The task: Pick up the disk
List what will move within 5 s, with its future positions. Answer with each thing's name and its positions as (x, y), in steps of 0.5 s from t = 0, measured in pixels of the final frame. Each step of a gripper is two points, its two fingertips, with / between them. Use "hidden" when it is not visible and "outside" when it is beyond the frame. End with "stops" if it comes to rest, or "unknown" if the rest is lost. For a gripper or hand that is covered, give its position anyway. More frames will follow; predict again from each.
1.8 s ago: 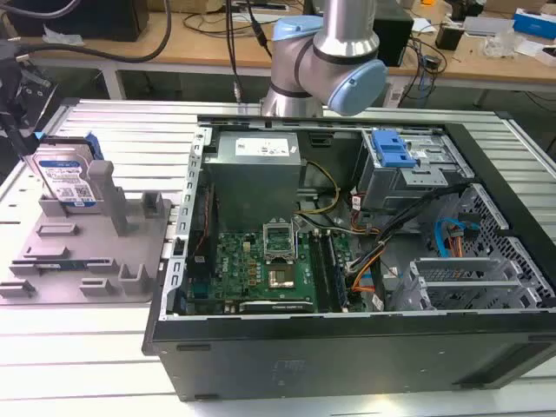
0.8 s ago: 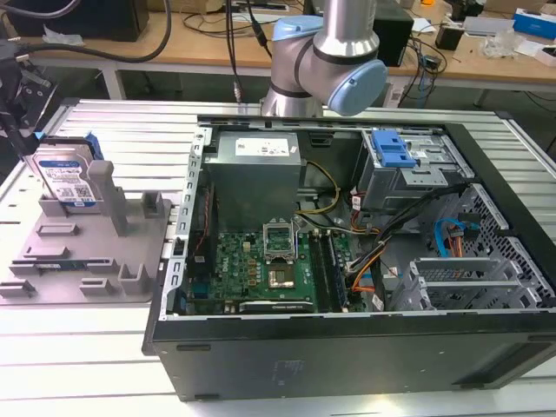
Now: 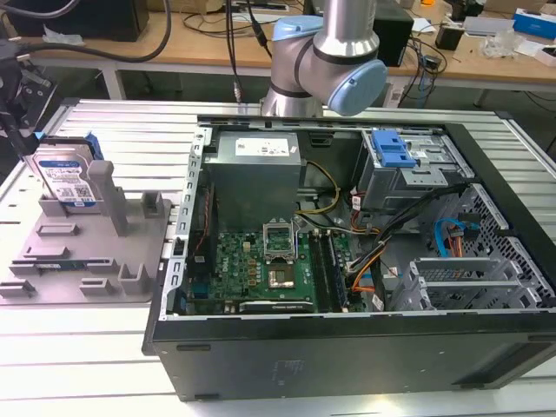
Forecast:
gripper: (28, 158)/(28, 158) (27, 159)/(27, 159) (27, 159)/(26, 159) (26, 160)/(26, 160) (26, 161)/(25, 161) (25, 162)/(25, 162) (25, 162)/(24, 163) (37, 154)/(11, 171) (36, 154)/(11, 173) (36, 152)/(10, 175) (34, 153)/(14, 177)

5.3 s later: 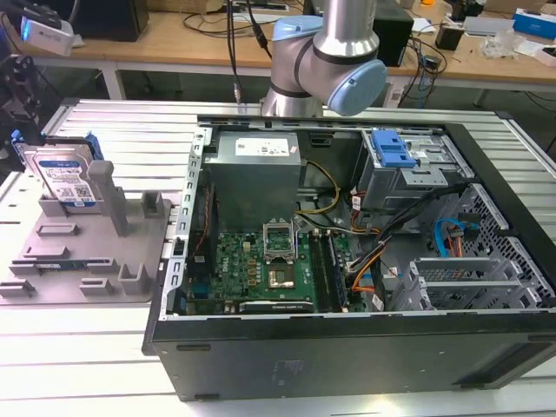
gripper: (34, 153)/(16, 177) (33, 154)/(18, 178) (33, 154)/(18, 178) (31, 150)/(16, 174) (31, 136)/(16, 158) (26, 128)/(11, 148) (28, 126)/(14, 145) (28, 126)/(14, 145) (29, 126)/(15, 146) (31, 127)/(18, 147) (33, 130)/(20, 149)

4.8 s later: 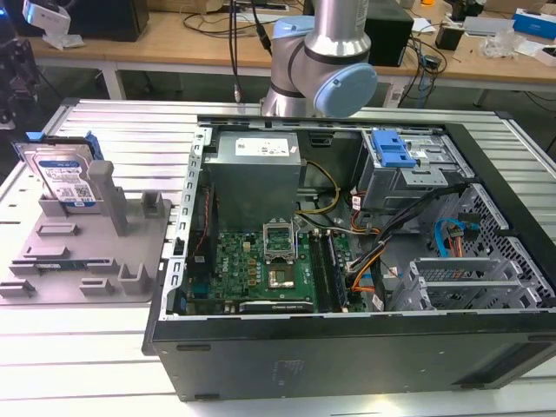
gripper: (33, 129)/(19, 148) (35, 133)/(22, 152) (37, 136)/(24, 156) (38, 140)/(25, 159) (40, 143)/(27, 163) (42, 148)/(30, 167) (43, 150)/(32, 170) (44, 152)/(33, 172) stops

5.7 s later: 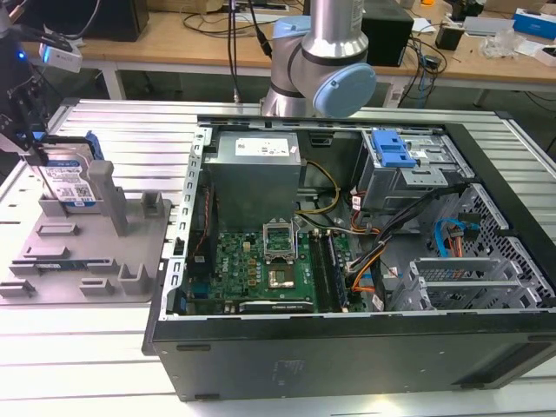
hard disk in blue caddy: (64, 173) (64, 173) (64, 173) (64, 173) (64, 173) (64, 173) (64, 173) (64, 173) (64, 171) (62, 167) (57, 158)
gripper: (45, 158)/(38, 171) (45, 159)/(38, 171) (45, 159)/(38, 171) (42, 154)/(35, 166) (41, 151)/(34, 164) (44, 156)/(37, 169) (44, 158)/(37, 170) (44, 159)/(38, 170) (44, 159)/(37, 170) (41, 153)/(34, 165) (34, 141)/(27, 153)

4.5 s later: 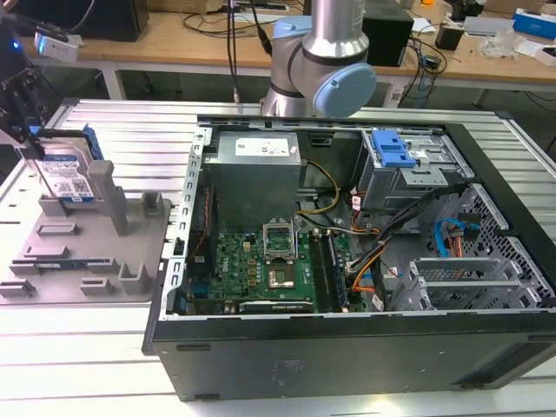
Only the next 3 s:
hard disk in blue caddy: (62, 167) (57, 158) (50, 143) (41, 121) (33, 99) (24, 77) (17, 59)
gripper: (41, 153)/(34, 165) (34, 141)/(27, 153) (26, 126)/(18, 137) (18, 112)/(9, 123) (4, 85)/outside outside outside

